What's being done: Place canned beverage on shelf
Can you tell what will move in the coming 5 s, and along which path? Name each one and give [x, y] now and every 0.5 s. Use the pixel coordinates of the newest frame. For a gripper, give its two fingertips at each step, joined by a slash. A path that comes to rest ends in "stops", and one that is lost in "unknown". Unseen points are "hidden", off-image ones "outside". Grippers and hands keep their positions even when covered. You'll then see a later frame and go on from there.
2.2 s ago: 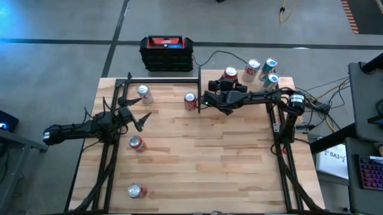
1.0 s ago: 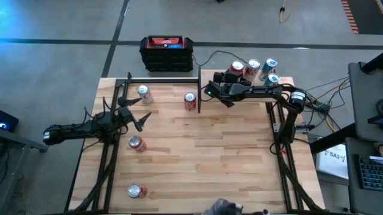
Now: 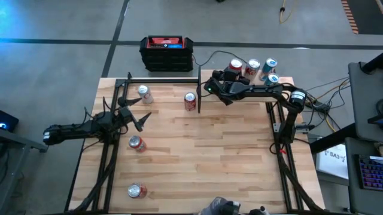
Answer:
robot's right gripper: [229, 66]/[239, 69] [226, 68]/[238, 71] [225, 69]/[238, 72] [226, 71]/[239, 74] [225, 75]/[238, 78] [224, 88]/[238, 90] [222, 116]/[235, 115] [216, 137]/[228, 134] [208, 149]/[218, 138] [213, 144]/[220, 132] [228, 125]/[234, 115]

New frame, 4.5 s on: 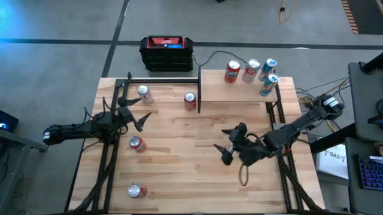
robot's left gripper: [142, 99]/[151, 112] [142, 99]/[151, 112] [142, 99]/[151, 112] [142, 99]/[151, 112] [142, 99]/[151, 112] [142, 99]/[151, 112] [142, 99]/[151, 112] [142, 99]/[151, 112] [141, 97]/[150, 109] [138, 93]/[148, 103] [159, 90]/[170, 102]
robot's right gripper: [213, 144]/[220, 132] [228, 125]/[234, 115] [237, 119]/[243, 110] stops

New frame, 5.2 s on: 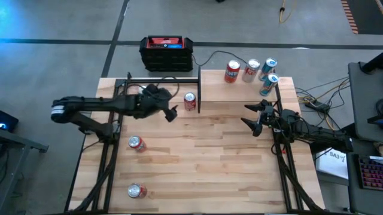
robot's left gripper: [167, 91]/[177, 104] [174, 97]/[183, 111] [178, 101]/[186, 115] [177, 100]/[185, 115] [178, 100]/[186, 114] [178, 100]/[185, 115] [180, 99]/[186, 115] [175, 103]/[179, 118] [183, 93]/[183, 108] [189, 90]/[189, 104] [191, 89]/[192, 103]

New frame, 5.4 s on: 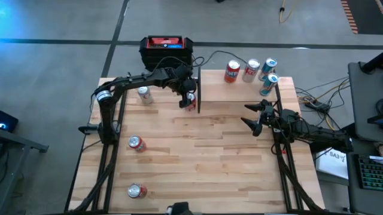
dark red soda can: [190, 102] [190, 102] [186, 105] [184, 114] [190, 127] [190, 144] [193, 136] [195, 135] [195, 134] stops
robot's left gripper: [191, 90]/[193, 103] [191, 91]/[194, 103] [187, 95]/[189, 103] [187, 107]/[186, 116] [194, 121]/[190, 132] [195, 137]/[188, 147] [197, 132]/[191, 143] [199, 127]/[194, 139] [200, 124]/[192, 138] [202, 116]/[200, 132] [193, 120]/[202, 132]

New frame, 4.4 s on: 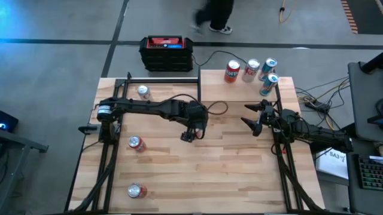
dark red soda can: [194, 131] [194, 131] [194, 132] [194, 132] [193, 133] [193, 134] [192, 135] [192, 136] [192, 137] [192, 138] [193, 140]
robot's left gripper: [201, 117]/[196, 133] [193, 119]/[201, 132] [191, 122]/[202, 133] [193, 125]/[199, 132] [199, 127]/[196, 137] [196, 129]/[189, 138] [196, 136]/[185, 140] [195, 138]/[184, 139] [194, 138]/[182, 137] stops

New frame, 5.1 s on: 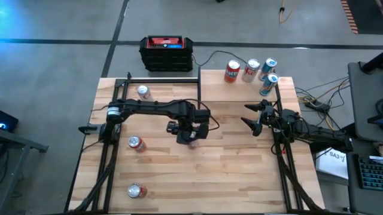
dark red soda can: [193, 140] [193, 141] [193, 142] [193, 142] [193, 142] [192, 143] [190, 142] [183, 140] [182, 135] [183, 132] [184, 131]
robot's left gripper: [196, 138]/[183, 136] [205, 136]/[190, 142] [203, 137]/[194, 149] [198, 134]/[190, 146] [199, 135]/[191, 147] [196, 138]/[191, 147] [196, 139]/[186, 144] [188, 139]/[177, 142] [186, 135]/[175, 135] [190, 133]/[179, 135] [189, 134]/[178, 135]

